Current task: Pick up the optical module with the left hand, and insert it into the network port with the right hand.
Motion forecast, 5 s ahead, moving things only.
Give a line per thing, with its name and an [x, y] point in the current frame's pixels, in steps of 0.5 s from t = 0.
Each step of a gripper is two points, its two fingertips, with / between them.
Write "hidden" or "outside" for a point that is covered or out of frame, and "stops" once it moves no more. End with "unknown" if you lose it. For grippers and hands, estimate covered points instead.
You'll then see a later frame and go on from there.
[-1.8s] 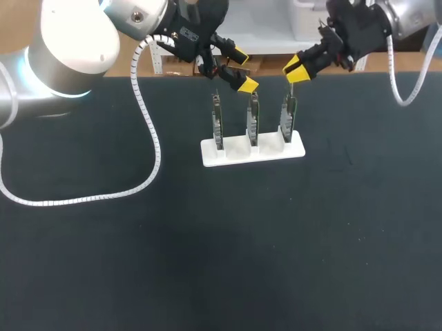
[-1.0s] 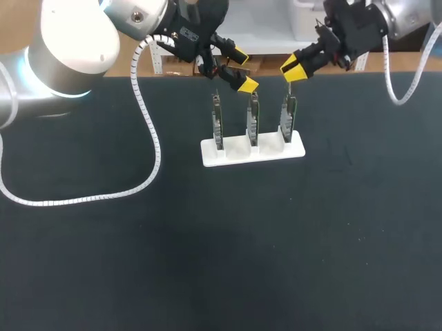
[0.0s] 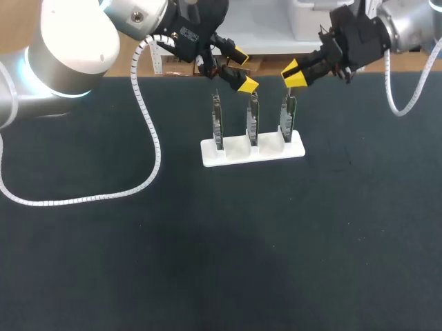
robot's right gripper: [285, 81]/[283, 77] [288, 79]/[286, 75] [287, 79]/[285, 75] [286, 83]/[284, 79] [290, 84]/[282, 68] [293, 76]/[282, 57] [286, 67]/[286, 66] [285, 76]/[284, 76] [285, 84]/[285, 84] stops

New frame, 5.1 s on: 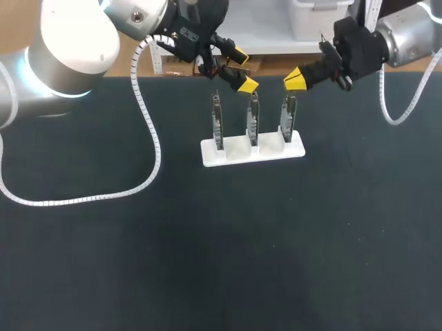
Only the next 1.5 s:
robot's right gripper: [285, 84]/[285, 84] [293, 80]/[287, 69] [314, 80]/[296, 56] [337, 84]/[318, 61]

